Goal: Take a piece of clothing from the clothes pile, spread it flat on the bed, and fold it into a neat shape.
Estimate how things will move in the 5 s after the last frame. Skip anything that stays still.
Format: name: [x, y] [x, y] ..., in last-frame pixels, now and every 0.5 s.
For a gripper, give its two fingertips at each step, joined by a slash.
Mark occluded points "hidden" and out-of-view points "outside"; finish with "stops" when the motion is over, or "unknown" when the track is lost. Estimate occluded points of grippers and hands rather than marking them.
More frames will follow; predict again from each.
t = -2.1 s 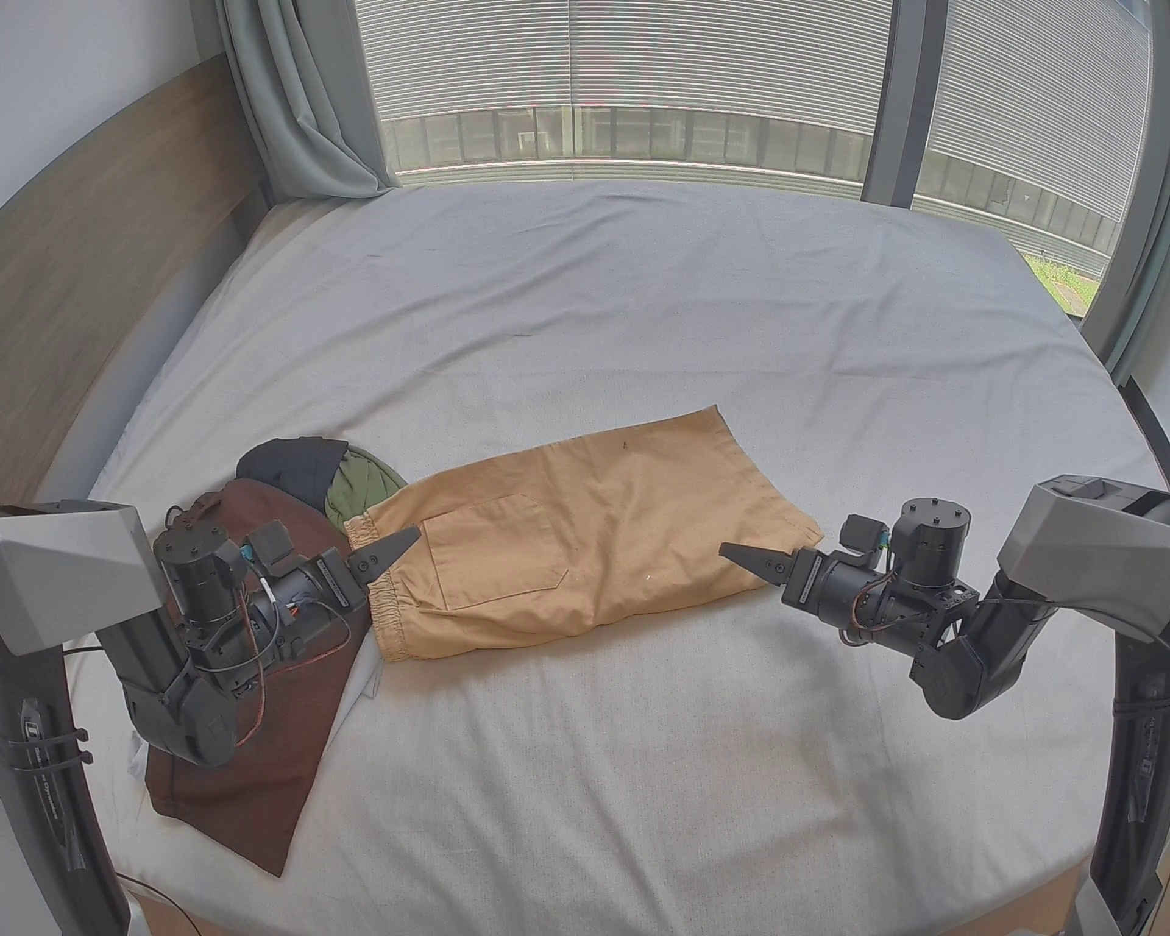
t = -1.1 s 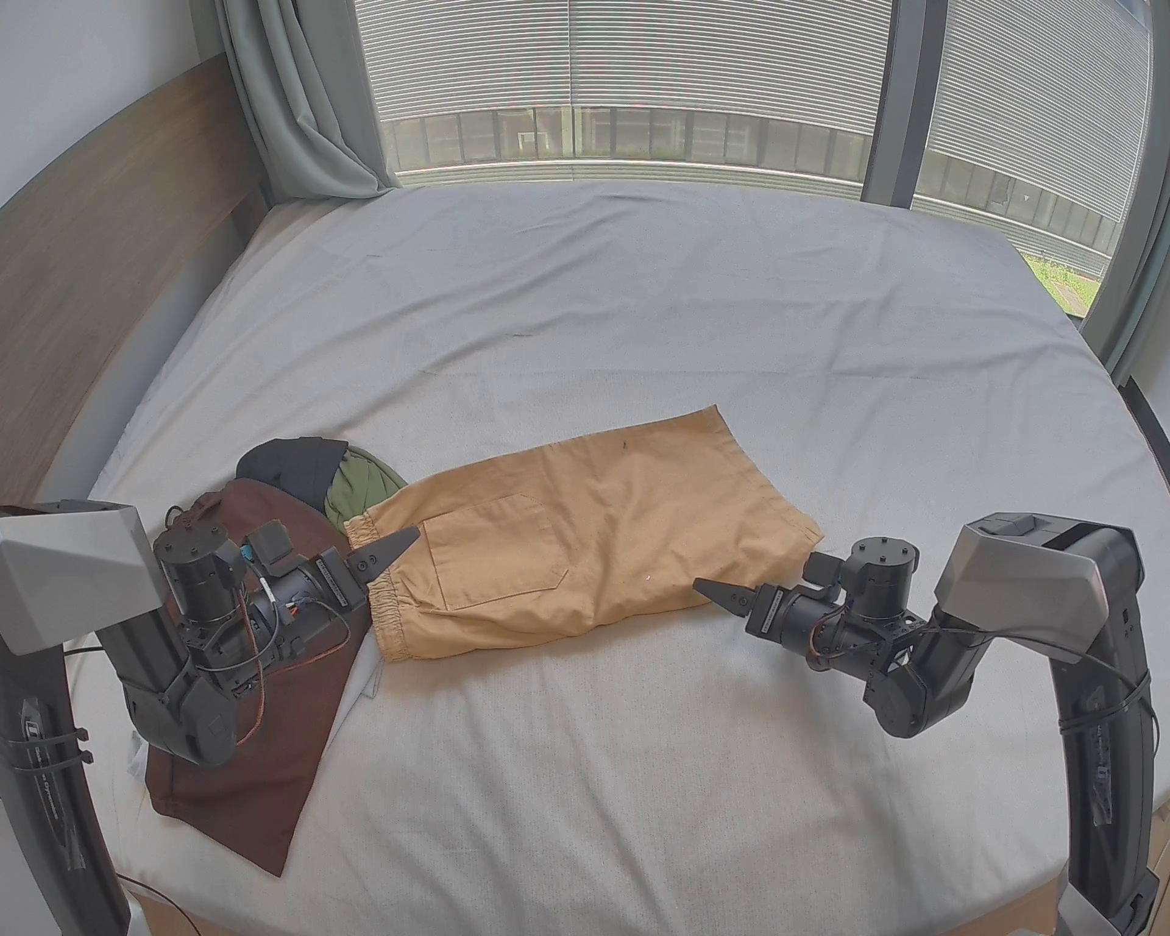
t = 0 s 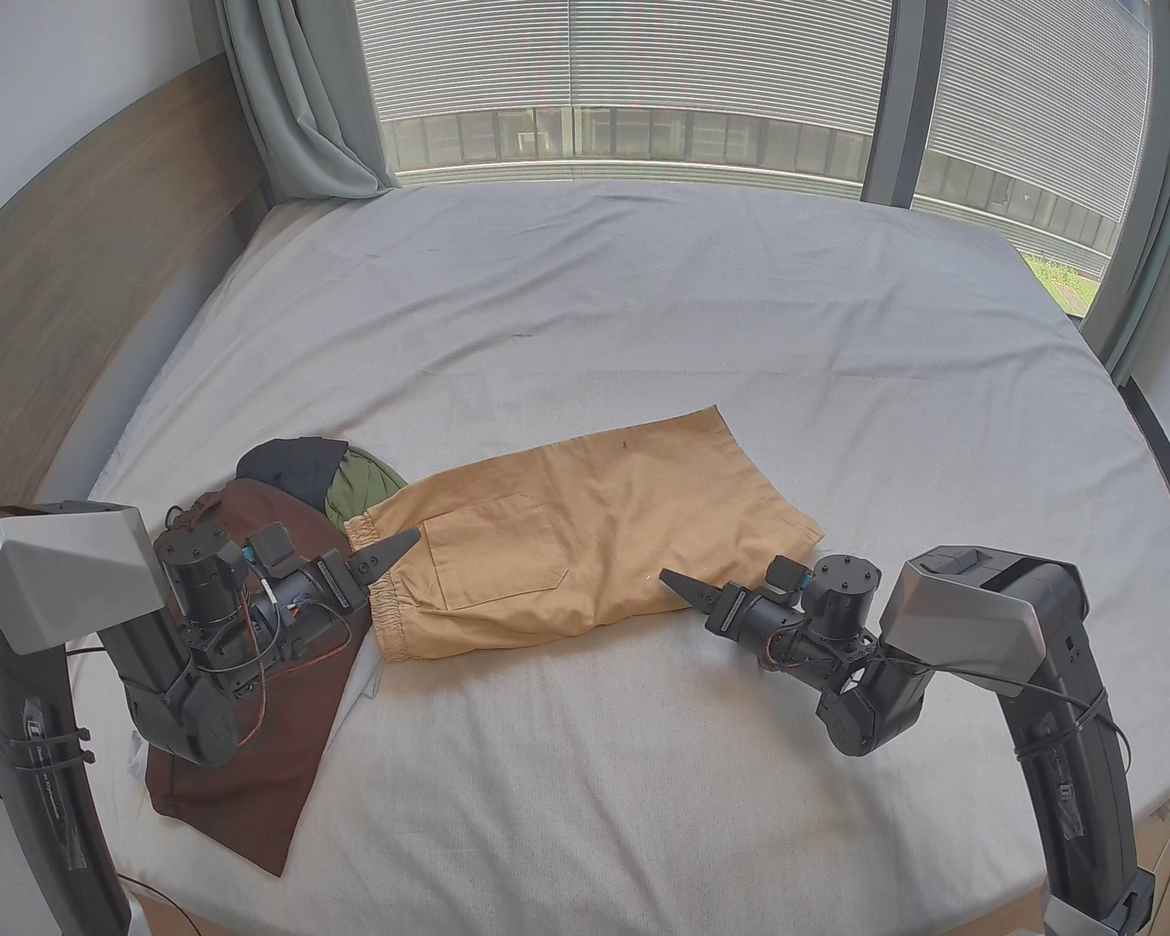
tan shorts: [581, 537] [593, 552] [605, 567] [616, 581] [641, 613] [651, 625] stops
robot's left gripper: [372, 560]/[417, 537] [372, 564]/[419, 543] [369, 570]/[420, 556] [368, 565]/[418, 551] [371, 563]/[420, 549] [382, 563]/[427, 553] [379, 567]/[418, 566] [383, 580]/[421, 579] [391, 603]/[428, 604] [402, 638]/[441, 636] [414, 666]/[458, 666]
robot's right gripper: [665, 572]/[698, 586] [685, 587]/[688, 589] [694, 604]/[697, 606] [715, 647]/[718, 647] [753, 700]/[756, 700] [757, 702]/[761, 702] [731, 719]/[787, 719] [729, 735]/[780, 728] [740, 709]/[787, 702] stops

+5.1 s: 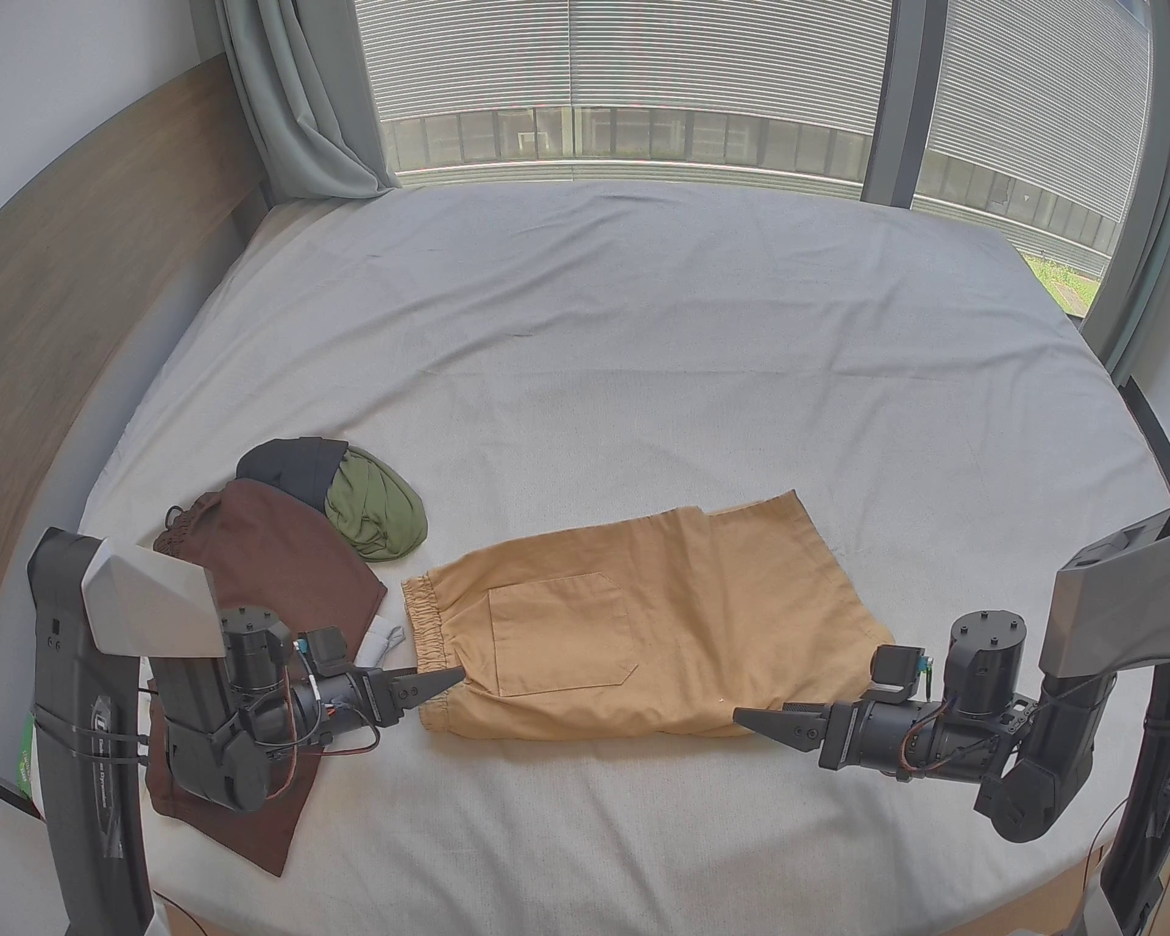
tan shorts: [651, 625] [651, 625] [651, 625] [649, 623] [642, 622] [618, 623] [597, 629] [578, 633] [565, 634] [569, 635] [588, 635]
robot's left gripper: [417, 672]/[462, 674] [433, 678]/[482, 660] [449, 670]/[493, 647] [465, 655]/[471, 652] [453, 643]/[459, 640] [429, 633]/[433, 630] [404, 628]/[408, 625] [386, 625]/[389, 622] [361, 613]/[364, 609] [368, 610]/[370, 607] [407, 616]/[411, 613]
robot's right gripper: [737, 710]/[785, 704] [735, 717]/[783, 710] [734, 716]/[782, 710] [745, 677]/[793, 677] stops

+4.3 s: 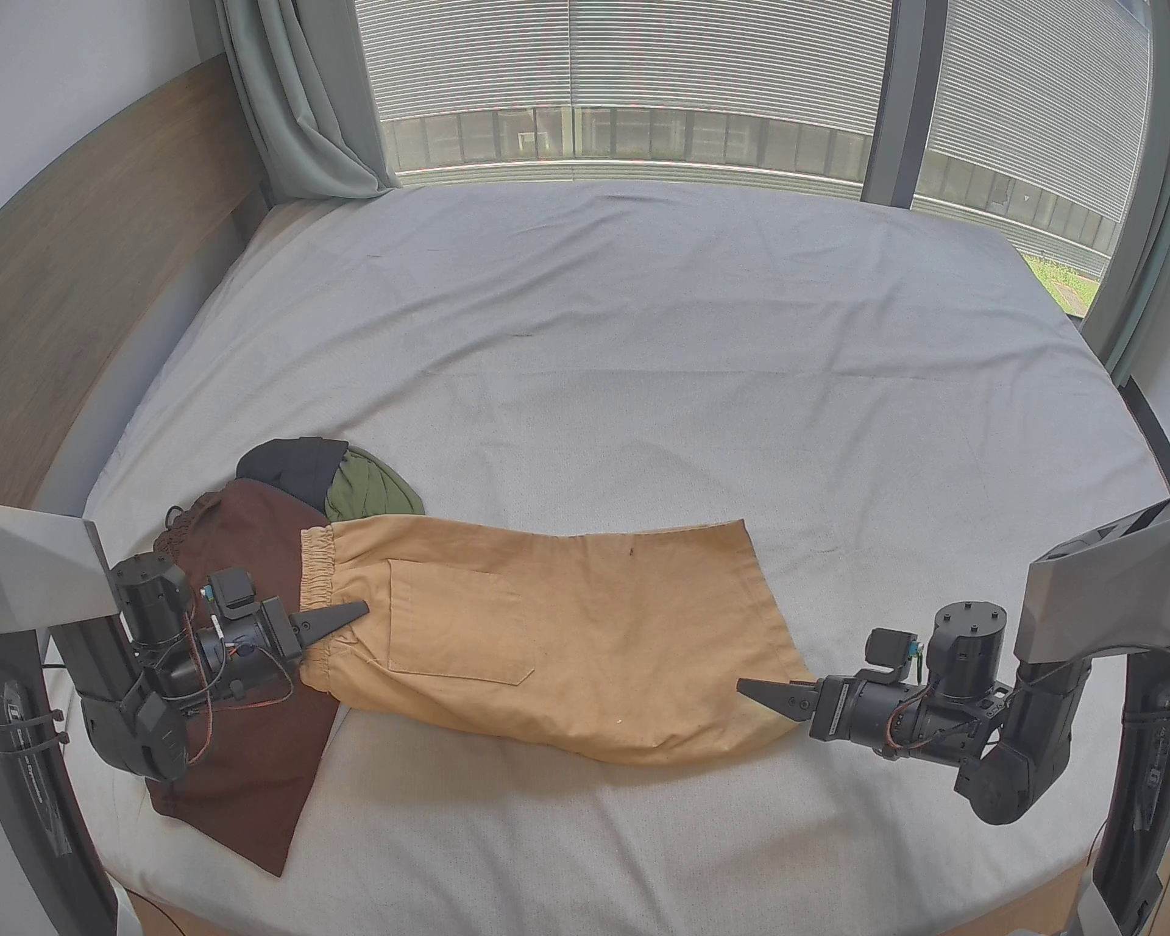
tan shorts: [561, 634] [580, 635] [599, 636] [616, 635] [633, 633] [648, 632] [659, 632] [664, 638] [670, 644] stops
robot's left gripper: [362, 612]/[365, 609] [392, 612]/[396, 609] [429, 603]/[433, 601] [491, 587]/[496, 584] [535, 590]/[540, 588] [579, 589]/[585, 586] [629, 578]/[635, 573] [662, 604]/[668, 600] [664, 618]/[685, 603] [636, 612]/[678, 583] [577, 598]/[623, 580]
robot's right gripper: [741, 680]/[791, 681] [737, 681]/[787, 680] [734, 682]/[784, 680] [736, 672]/[786, 670] [738, 668]/[788, 667] [741, 657]/[790, 657] [746, 641]/[794, 642] [747, 633]/[795, 635] [747, 633]/[795, 636] [742, 639]/[790, 640] [706, 659]/[758, 665]

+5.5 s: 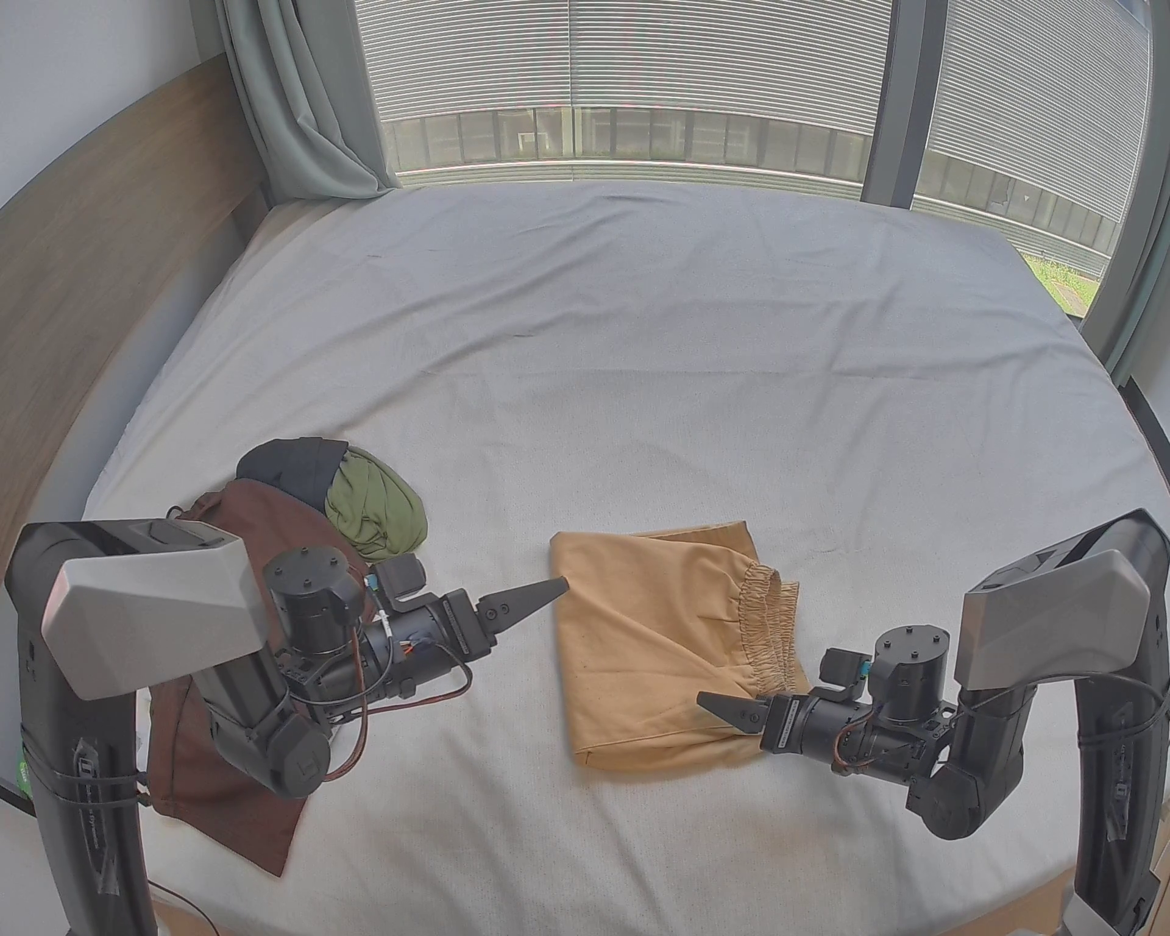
tan shorts: [676, 649] [678, 647] [676, 648] [675, 649] [675, 649] [675, 649] [675, 649] [674, 648] [672, 641] [676, 616] [676, 577]
robot's left gripper: [520, 606]/[563, 587] [473, 600]/[517, 592] [448, 583]/[501, 597] [415, 586]/[469, 659] [406, 583]/[460, 661] [409, 589]/[463, 668] [412, 595]/[466, 674] [413, 594]/[466, 674] [411, 593]/[465, 673] stops
robot's right gripper: [703, 694]/[759, 698] [704, 709]/[760, 712] [710, 683]/[767, 684] [723, 660]/[778, 662] [754, 663]/[808, 666] [762, 689]/[816, 695] [721, 690]/[774, 702] [734, 696]/[742, 698] [731, 663]/[738, 665] [727, 611]/[734, 613] [720, 542]/[726, 545]

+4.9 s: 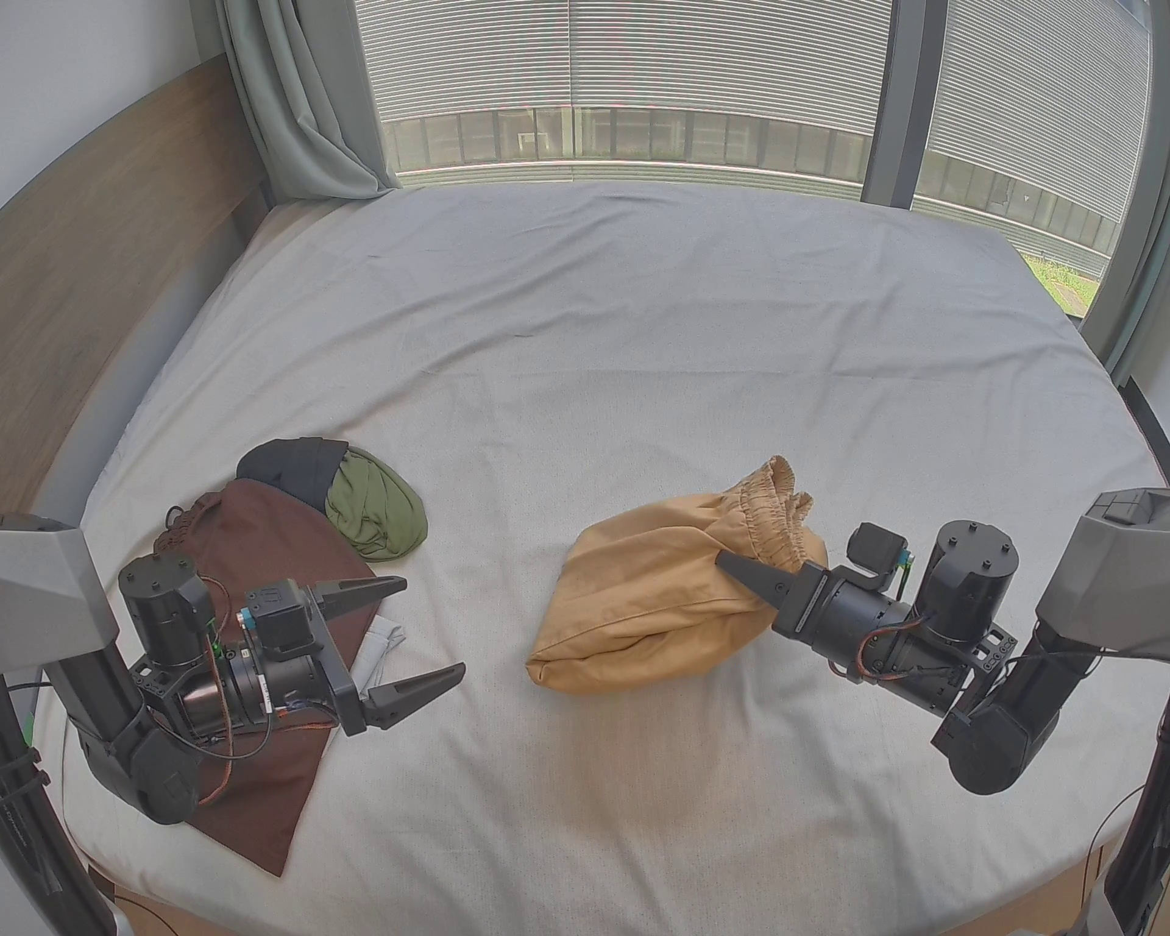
tan shorts: [676, 585] [673, 543] [660, 481] [645, 476] [631, 472] [632, 420] [626, 424] [623, 480] [630, 492] [635, 503] [636, 506]
robot's left gripper: [406, 587]/[461, 670] [406, 590]/[461, 673] [405, 594]/[459, 676] [404, 598]/[458, 680] [403, 598]/[458, 680] [404, 602]/[459, 684] [406, 608]/[460, 690] stops
robot's right gripper: [721, 553]/[727, 556] [717, 499]/[723, 502] [705, 432]/[710, 436] [676, 379]/[681, 384] [668, 428]/[673, 432] [672, 372]/[676, 377] [661, 381]/[666, 386] [668, 490]/[673, 494] [680, 524]/[685, 527] [682, 517]/[720, 543] [743, 461]/[781, 489]

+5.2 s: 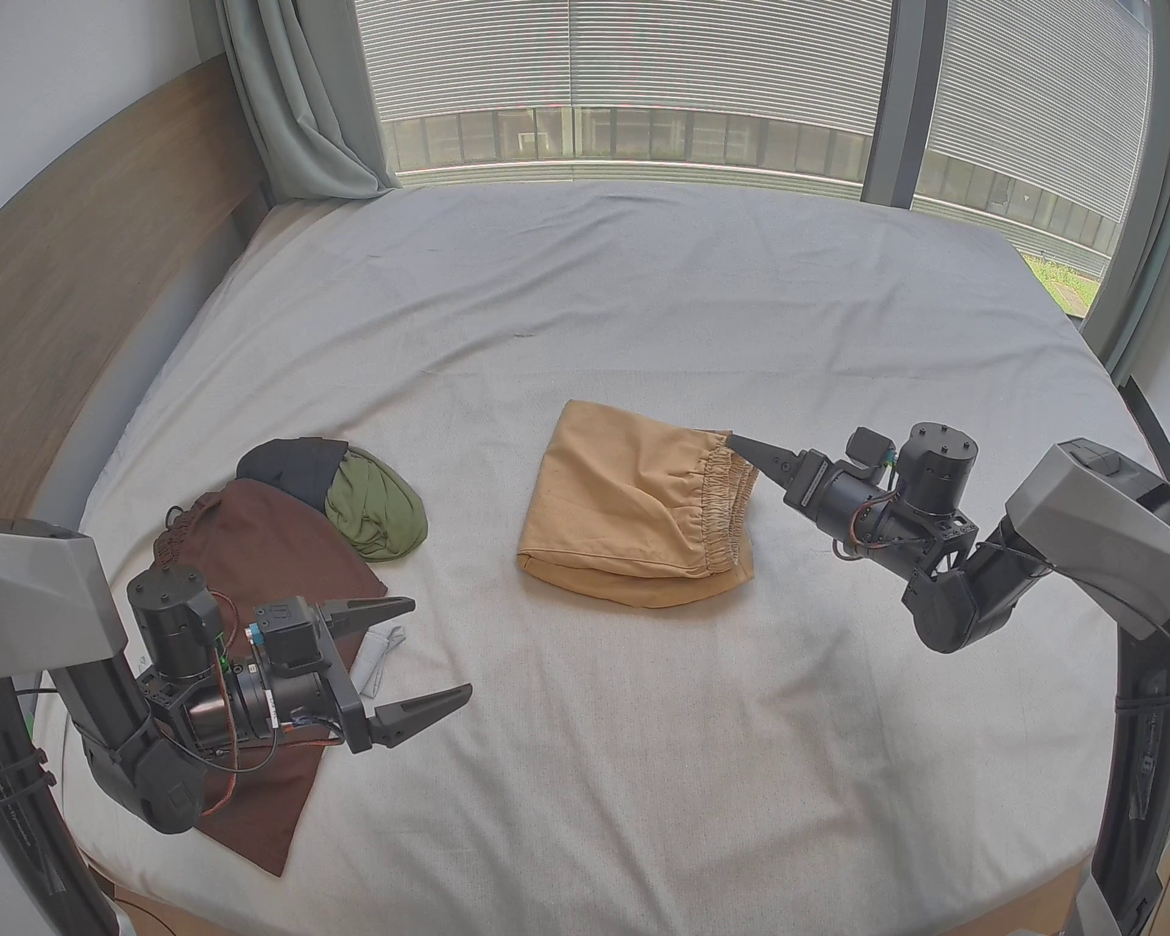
robot's left gripper: [414, 608]/[468, 691] [414, 608]/[467, 691] [412, 609]/[466, 691] [413, 609]/[466, 692] [433, 620]/[478, 727] [450, 667]/[487, 823] [310, 567]/[372, 733] [180, 528]/[241, 660] [96, 606]/[161, 748] [73, 750]/[158, 850] [53, 771]/[139, 825]
robot's right gripper: [731, 438]/[769, 467] [682, 451]/[723, 476] [678, 493]/[720, 513] [686, 470]/[728, 491] [753, 453]/[799, 470] [872, 555]/[931, 519] [1046, 539]/[1098, 498] [1138, 642]/outside [1145, 753]/outside [1104, 784]/[1164, 730] [1098, 788]/[1161, 742]

